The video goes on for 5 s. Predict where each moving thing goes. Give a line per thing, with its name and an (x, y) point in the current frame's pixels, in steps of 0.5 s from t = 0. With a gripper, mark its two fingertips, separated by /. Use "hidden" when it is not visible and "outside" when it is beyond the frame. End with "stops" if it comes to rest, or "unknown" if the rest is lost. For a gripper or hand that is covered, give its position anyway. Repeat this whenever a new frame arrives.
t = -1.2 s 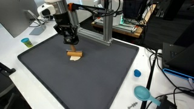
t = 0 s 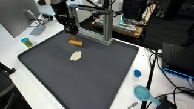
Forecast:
wooden roller: (75, 39) (82, 29) (88, 23) (91, 22) (94, 20) (96, 20) (98, 20) (98, 20) (98, 20) (97, 20) (96, 20)
gripper: (68, 29)/(73, 31) (73, 9)/(78, 10) (84, 8)/(88, 9) (85, 8)/(90, 8) (89, 5)/(94, 6) (93, 6)/(98, 7) (92, 6)/(99, 7) (89, 5)/(98, 6) (89, 7)/(99, 6) (87, 6)/(97, 6) (85, 3)/(96, 4)

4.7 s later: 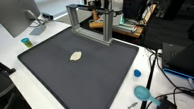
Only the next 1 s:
gripper: (85, 4)/(96, 5) (87, 2)/(98, 3) outside

